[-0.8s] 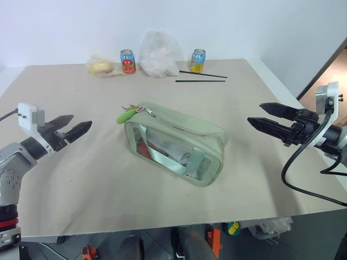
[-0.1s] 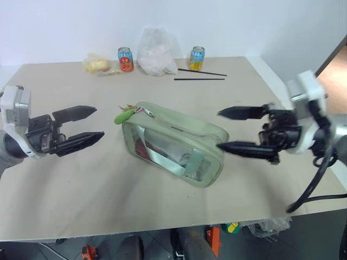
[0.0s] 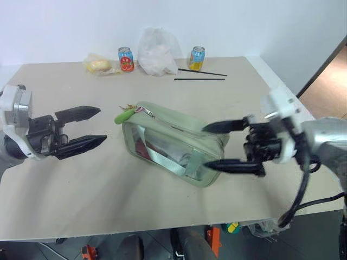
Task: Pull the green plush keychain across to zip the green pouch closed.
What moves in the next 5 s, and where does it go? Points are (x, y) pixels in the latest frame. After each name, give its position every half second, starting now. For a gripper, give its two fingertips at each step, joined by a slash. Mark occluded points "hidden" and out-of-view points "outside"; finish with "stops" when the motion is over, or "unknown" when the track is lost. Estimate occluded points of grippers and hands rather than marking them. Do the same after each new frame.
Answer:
green zip pouch: (175, 144) (176, 142) (164, 138) (152, 134) (145, 135) (148, 136) stops
green plush keychain: (125, 116) (126, 114) (112, 123) (98, 132) (92, 132) (94, 136) (95, 138) (125, 113) (133, 120) stops
left gripper: (101, 110)/(107, 136) (105, 115)/(112, 142) (82, 117)/(91, 134) (59, 119)/(70, 127) (76, 127)/(85, 132) (91, 127)/(93, 128) (92, 128)/(95, 130) (123, 103)/(126, 105) (125, 109)/(130, 111) (106, 140)/(113, 146) (102, 149)/(109, 156)
right gripper: (202, 129)/(203, 165) (198, 139)/(196, 170) (192, 135)/(188, 156) (186, 132)/(180, 142) (179, 133)/(172, 144) (182, 137)/(176, 148) (184, 137)/(178, 148) (184, 137)/(178, 148) (183, 137)/(177, 148) (183, 137)/(177, 148) (180, 129)/(175, 143)

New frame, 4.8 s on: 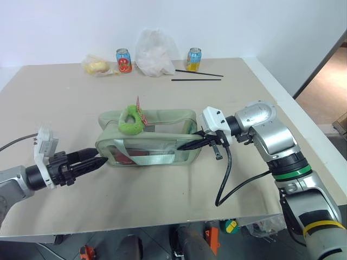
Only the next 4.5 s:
green zip pouch: (148, 137) (151, 138) (153, 138) (156, 139) (160, 139) (160, 138) (160, 137) (160, 137) (157, 141) (158, 138)
green plush keychain: (132, 120) (133, 119) (135, 118) (137, 117) (141, 118) (153, 113) (167, 105) (202, 96) hidden (210, 132)
left gripper: (100, 150)/(108, 158) (105, 147)/(111, 153) (109, 144)/(113, 147) (114, 141)/(116, 143) (118, 142)/(120, 144) (118, 142)/(121, 144) (119, 142)/(121, 144) (119, 144)/(121, 145) (116, 143)/(120, 146) (106, 134)/(118, 140)
right gripper: (183, 137)/(177, 148) (176, 117)/(171, 134) (168, 98)/(166, 120) (157, 85)/(157, 113) (136, 103)/(137, 132) (149, 104)/(149, 125) (165, 101)/(163, 113) (198, 103)/(197, 109) (200, 131)/(197, 137) (226, 106)/(215, 117)

